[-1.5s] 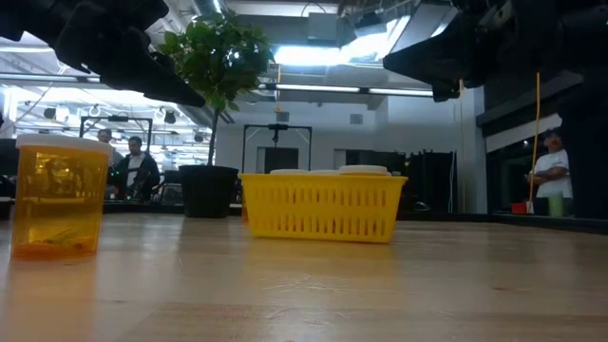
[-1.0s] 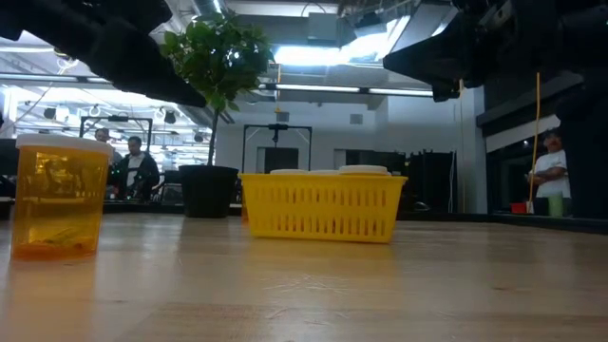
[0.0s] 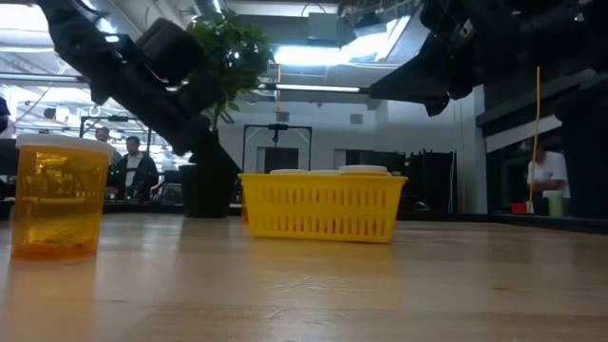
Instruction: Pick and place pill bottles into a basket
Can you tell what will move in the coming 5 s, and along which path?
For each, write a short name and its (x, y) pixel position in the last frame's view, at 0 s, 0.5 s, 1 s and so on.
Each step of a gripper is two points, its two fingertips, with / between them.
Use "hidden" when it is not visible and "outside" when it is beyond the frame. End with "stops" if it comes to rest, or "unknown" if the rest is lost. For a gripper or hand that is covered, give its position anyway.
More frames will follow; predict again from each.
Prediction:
amber pill bottle: (256, 199) (256, 199) (256, 199) (256, 199) (256, 199) (261, 178) (266, 97) (257, 64) (261, 48) (292, 74) (310, 108)
white bottle cap: hidden hidden hidden hidden hidden (261, 154) (260, 69) (251, 31) (253, 12) (288, 35) (308, 69)
robot's left gripper: (236, 171)/(240, 174) (242, 185)/(250, 187) (254, 189)/(263, 191) (255, 193)/(264, 196) (256, 194)/(263, 196) (267, 178)/(271, 176) (274, 96)/(270, 85) (270, 73)/(258, 55) (272, 44)/(255, 24) (308, 69)/(296, 49) (327, 117)/(317, 104)

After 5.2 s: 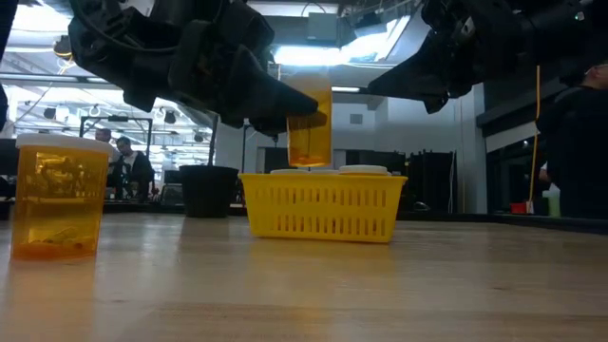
amber pill bottle: (310, 118) (308, 126) (312, 143) (314, 153) (314, 156) (314, 158) (313, 163) (312, 170) (310, 183) (308, 196) (308, 199)
white bottle cap: (309, 81) (308, 88) (313, 105) (316, 116) (316, 119) (316, 121) (316, 126) (314, 133) (309, 149) (304, 164) (303, 167)
robot's left gripper: (326, 120)/(316, 108) (326, 125)/(317, 115) (326, 145)/(318, 140) (331, 153)/(324, 149) (331, 152)/(325, 148) (332, 152)/(327, 147) (330, 161)/(327, 156) (328, 165)/(323, 159) (329, 166)/(325, 159) (331, 159)/(327, 152) (331, 118)/(325, 109)

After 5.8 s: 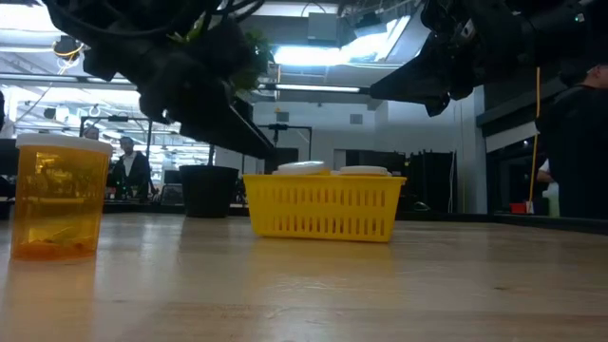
robot's left gripper: (277, 158)/(269, 156) (283, 151)/(276, 145) (292, 166)/(289, 173) (293, 163)/(290, 171) (302, 148)/(303, 158) (304, 145)/(305, 156) (309, 143)/(312, 152) (309, 146)/(312, 155) (309, 150)/(311, 158) (313, 137)/(316, 147) (272, 89)/(263, 90)

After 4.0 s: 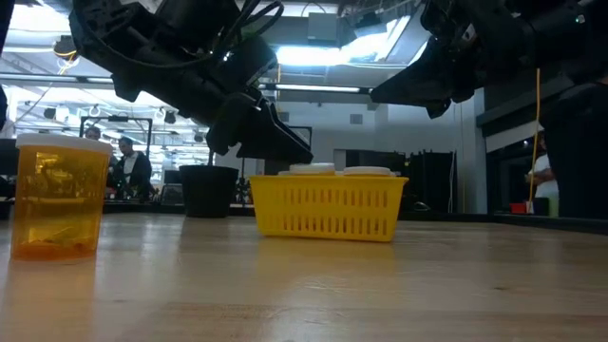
amber pill bottle: (60, 197) (60, 197) (60, 197) (60, 197) (60, 197) (60, 197) (64, 197) (67, 197) (70, 197) (77, 197) (74, 190)
robot's left gripper: (309, 150)/(311, 158) (313, 137)/(316, 147) (272, 89)/(263, 90) (185, 68)/(142, 56) (109, 49)/outside (90, 113)/(1, 85) (95, 157)/(16, 152) (112, 164)/(41, 164) (123, 168)/(47, 174) (122, 169)/(44, 173) (114, 170)/(46, 172)

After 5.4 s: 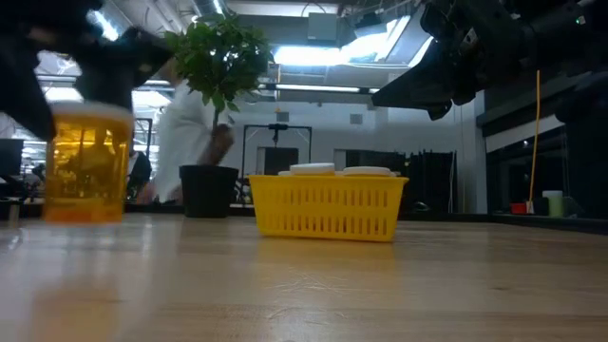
amber pill bottle: (313, 199) (313, 199) (313, 199) (313, 199) (313, 199) (313, 199) (313, 199) (313, 190) (317, 196) (318, 199) (327, 200)
amber pill bottle: (87, 162) (171, 125) (256, 87) (267, 107) (270, 127) (269, 133) (264, 134) (263, 149) (272, 145) (275, 143) (287, 143)
yellow plastic basket: (328, 207) (328, 207) (328, 207) (328, 207) (328, 207) (328, 207) (328, 207) (325, 193) (340, 201) (345, 207) (349, 207)
white bottle cap: (313, 168) (313, 168) (313, 168) (313, 168) (312, 168) (311, 168) (311, 168) (306, 161) (316, 166) (320, 169) (330, 169)
robot's left gripper: (126, 145)/(60, 143) (200, 58)/(163, 46) (259, 79)/(241, 72) (270, 101)/(256, 95) (276, 121)/(263, 116) (275, 121)/(264, 117) (263, 126)/(253, 123) (267, 127)/(259, 123) (277, 131)/(268, 128) (278, 129)/(270, 126) (291, 131)/(282, 128)

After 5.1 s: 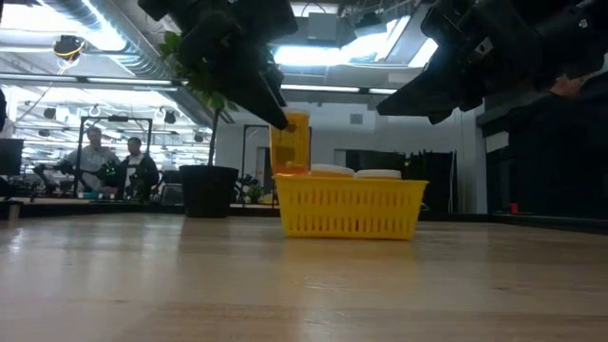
amber pill bottle: (290, 143) (297, 143) (297, 161) (296, 172) (296, 192) (296, 199) stops
white bottle cap: (333, 169) (338, 169) (338, 170) (340, 215) (335, 247) stops
robot's left gripper: (293, 129)/(285, 126) (300, 132)/(292, 131) (301, 151)/(292, 150) (302, 154)/(293, 155) (308, 149)/(298, 150) (304, 139)/(290, 140) (252, 39)/(244, 33) (174, 7)/(174, 7) (144, 53)/(144, 53) (147, 69)/(147, 69) (148, 71)/(148, 71)
robot's right gripper: (380, 113)/(380, 114) (381, 114)/(380, 114) (381, 114)/(381, 114) (381, 114)/(381, 115) (381, 114)/(381, 114) (381, 114)/(381, 114) (375, 97)/(375, 98) (384, 43)/(384, 43) (404, 33)/(404, 33) (451, 19)/(450, 19) (481, 41)/(481, 42)

